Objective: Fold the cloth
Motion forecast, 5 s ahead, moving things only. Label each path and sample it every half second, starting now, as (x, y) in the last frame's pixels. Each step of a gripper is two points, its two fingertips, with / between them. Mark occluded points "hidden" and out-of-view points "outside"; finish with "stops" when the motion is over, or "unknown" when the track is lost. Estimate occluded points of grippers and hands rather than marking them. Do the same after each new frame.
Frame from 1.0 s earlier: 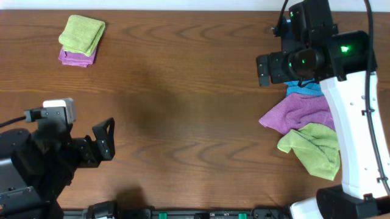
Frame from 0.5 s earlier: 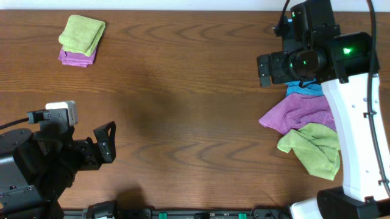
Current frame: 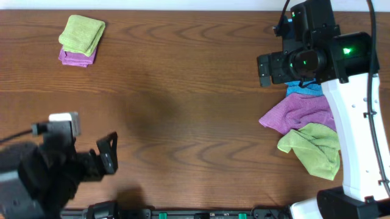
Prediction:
robot's left gripper: (77, 138)/(115, 136) (109, 127)/(140, 134) (119, 135)/(147, 142) (117, 132)/(146, 140) stops
robot's right gripper: (260, 72)/(296, 66) (260, 72)/(297, 66) (260, 72)/(297, 66) (260, 72)/(297, 66) (260, 72)/(297, 66) (285, 51)/(330, 47) (299, 120)/(340, 123) (280, 137)/(314, 137) (269, 144)/(300, 143) stops

